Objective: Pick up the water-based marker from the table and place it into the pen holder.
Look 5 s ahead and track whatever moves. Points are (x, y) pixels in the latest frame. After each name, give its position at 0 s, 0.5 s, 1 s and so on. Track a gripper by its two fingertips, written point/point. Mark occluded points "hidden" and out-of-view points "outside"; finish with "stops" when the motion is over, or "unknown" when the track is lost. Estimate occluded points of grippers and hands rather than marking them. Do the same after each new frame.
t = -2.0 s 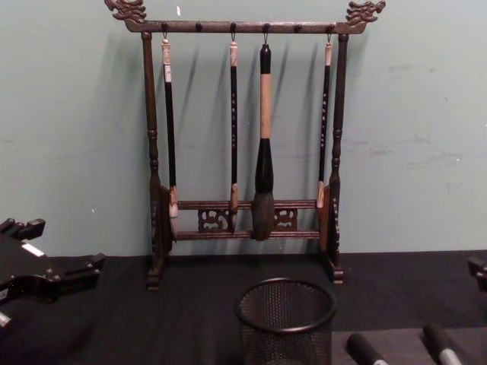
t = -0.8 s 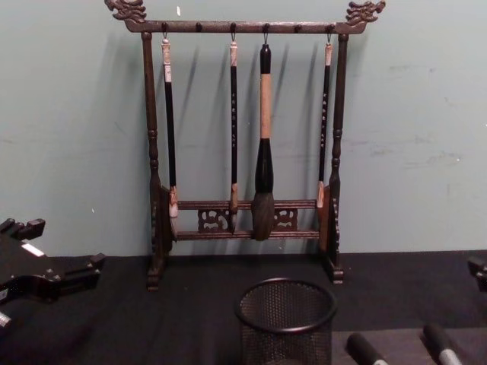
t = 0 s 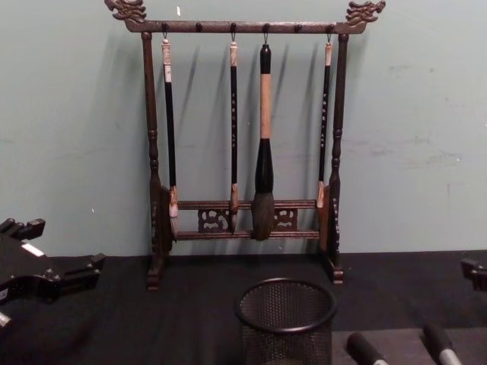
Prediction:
black and silver marker: (451, 361) (451, 361) (451, 361) (451, 361) (451, 361) (451, 361) (451, 361) (448, 361) (439, 347) (401, 276) (363, 205)
robot's right gripper: (470, 267)/outside (446, 306)/outside (438, 343)/(485, 319) (433, 360)/(479, 334) (426, 363)/(472, 339) outside/(473, 342) (433, 363)/(464, 346) (446, 357)/(456, 351) (445, 349)/(455, 343) (427, 218)/(437, 214) (359, 154)/(370, 151)

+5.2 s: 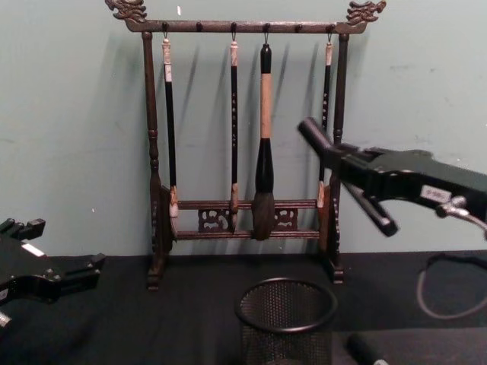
black and silver marker: (348, 177) (294, 200) (275, 223) (267, 238) (266, 248) (265, 292) (268, 316) (272, 312) stops
robot's right gripper: (331, 157)/(341, 153) (276, 180)/(285, 176) (249, 206)/(258, 201) (246, 226)/(255, 222) (245, 230)/(255, 225) (234, 233)/(260, 220) (225, 238)/(269, 217) (247, 209)/(291, 191) (333, 202)/(376, 183) (370, 269)/(412, 248) (361, 343)/(399, 313)

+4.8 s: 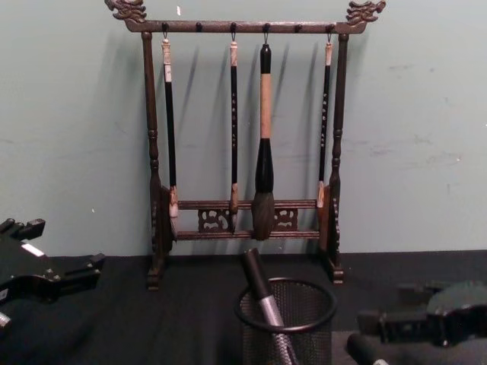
black and silver marker: (379, 363) (379, 363) (379, 363) (379, 363) (379, 363) (379, 363) (377, 363) (379, 354) (380, 321) (368, 222) (309, 210)
robot's right gripper: (364, 321)/(402, 294) (359, 356)/(398, 326) outside/(389, 340) outside/(388, 342) outside/(388, 346) outside/(388, 348) outside/(380, 355) outside/(375, 361) (364, 309)/(374, 301) (339, 200)/(350, 195) (275, 187)/(286, 183)

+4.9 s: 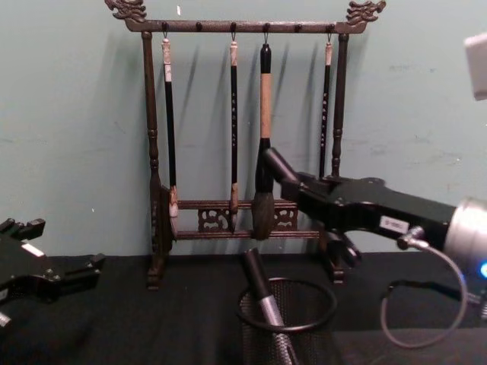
black and silver marker: (312, 207) (296, 221) (279, 236) (269, 245) (264, 306) (263, 320) stops
robot's right gripper: (287, 187)/(297, 182) (251, 201)/(261, 196) (244, 215)/(255, 210) (241, 225)/(252, 220) (236, 225)/(255, 217) (225, 230)/(265, 212) (252, 193)/(296, 178) (340, 179)/(388, 165) (418, 263)/(470, 236) (417, 271)/(469, 243) (417, 270)/(470, 241)

